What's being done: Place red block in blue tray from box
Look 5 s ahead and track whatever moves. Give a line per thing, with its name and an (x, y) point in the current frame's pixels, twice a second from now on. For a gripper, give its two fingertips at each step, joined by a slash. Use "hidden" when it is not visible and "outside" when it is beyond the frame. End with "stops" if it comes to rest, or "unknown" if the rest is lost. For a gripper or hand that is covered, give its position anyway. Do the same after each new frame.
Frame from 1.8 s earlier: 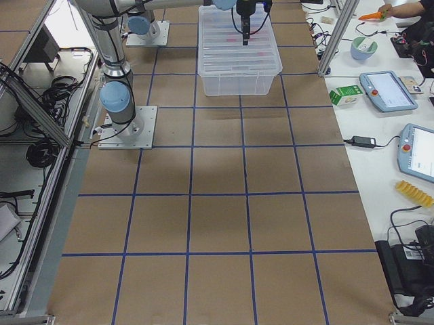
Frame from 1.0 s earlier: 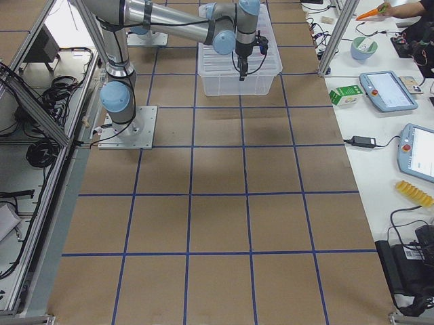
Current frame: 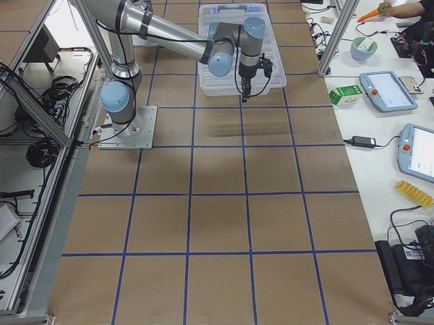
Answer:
clear plastic box lid: (240, 51) (241, 56) (241, 61) (241, 66) stops
robot's left gripper: outside outside outside outside/(224, 6) (224, 14)/(221, 22) (224, 24)/(221, 31) (224, 25)/(221, 32) (223, 28)/(222, 36) (226, 33)/(224, 40) (228, 36)/(227, 41) (230, 35)/(230, 41)
robot's right gripper: (244, 90)/(244, 103) (244, 97)/(244, 111) (244, 102)/(243, 117) (243, 101)/(242, 116) (244, 57)/(246, 71) (237, 34)/(239, 47) stops

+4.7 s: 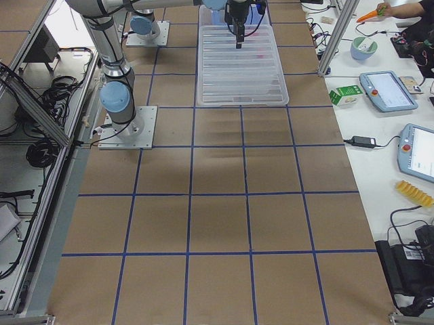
clear plastic box lid: (241, 66) (241, 66) (241, 66) (241, 66) (241, 66) (241, 66) (241, 66) (241, 58) (240, 49) (239, 45) (239, 42)
robot's left gripper: (229, 36)/(228, 41) (230, 36)/(230, 41) (231, 33)/(231, 36) (232, 16)/(232, 19) outside outside (236, 2)/(236, 5) (235, 11)/(235, 14) outside outside outside
robot's right gripper: (236, 34)/(239, 47) (236, 34)/(239, 47) (236, 35)/(239, 48) (236, 35)/(238, 48) (240, 43)/(242, 56) (245, 79)/(246, 96) (243, 107)/(244, 124) (238, 108)/(240, 125) (239, 90)/(242, 106) (238, 78)/(243, 92) (238, 74)/(243, 88)

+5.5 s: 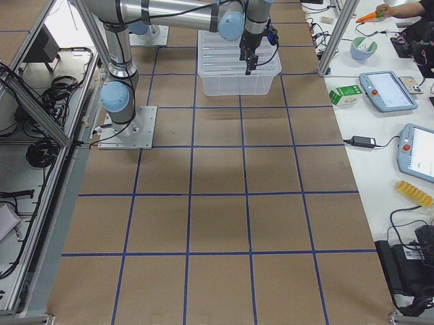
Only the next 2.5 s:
robot's right gripper: (242, 61)/(247, 74) (240, 30)/(243, 43) (236, 30)/(239, 43) stops

